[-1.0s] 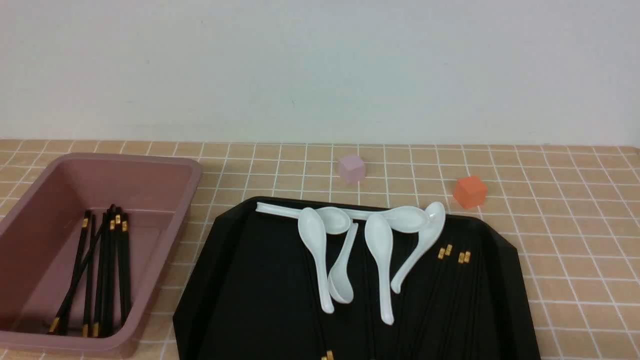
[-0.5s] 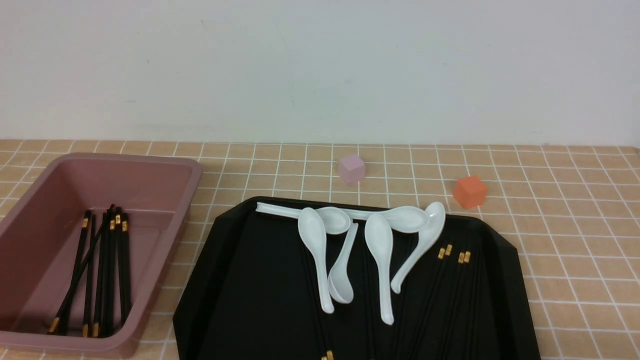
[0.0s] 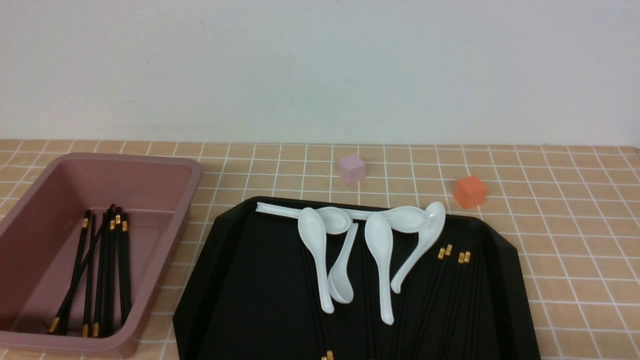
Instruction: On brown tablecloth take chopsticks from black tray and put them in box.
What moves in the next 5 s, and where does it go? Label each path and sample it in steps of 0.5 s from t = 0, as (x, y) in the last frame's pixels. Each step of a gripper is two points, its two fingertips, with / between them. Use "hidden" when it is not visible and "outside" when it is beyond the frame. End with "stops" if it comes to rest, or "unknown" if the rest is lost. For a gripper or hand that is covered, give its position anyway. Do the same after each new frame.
black chopstick with gold band: (313, 302) (313, 302) (313, 302) (313, 302) (313, 302) (313, 302) (313, 302) (314, 302) (300, 293) (217, 249) (135, 205)
black chopstick with gold band: (319, 301) (319, 301) (319, 301) (319, 301) (319, 301) (319, 301) (319, 301) (319, 301) (305, 292) (223, 247) (141, 202)
robot's left gripper: outside outside outside (53, 264)/(53, 264) (191, 358)/(191, 358) (310, 342)/(316, 340) (308, 326)/(333, 320) (312, 347)/(335, 342) (300, 343)/(311, 342) (281, 289)/(292, 289) (102, 189)/(116, 189)

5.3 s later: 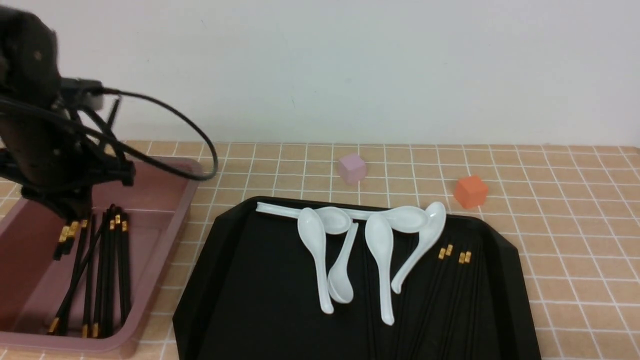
black chopstick with gold band: (86, 178) (80, 234) (75, 267) stops
black chopstick with gold band: (92, 175) (104, 241) (112, 281) stops
robot's left gripper: (71, 212)/(84, 213) (77, 255)/(103, 256) (32, 189)/(32, 189) outside outside outside outside outside stops

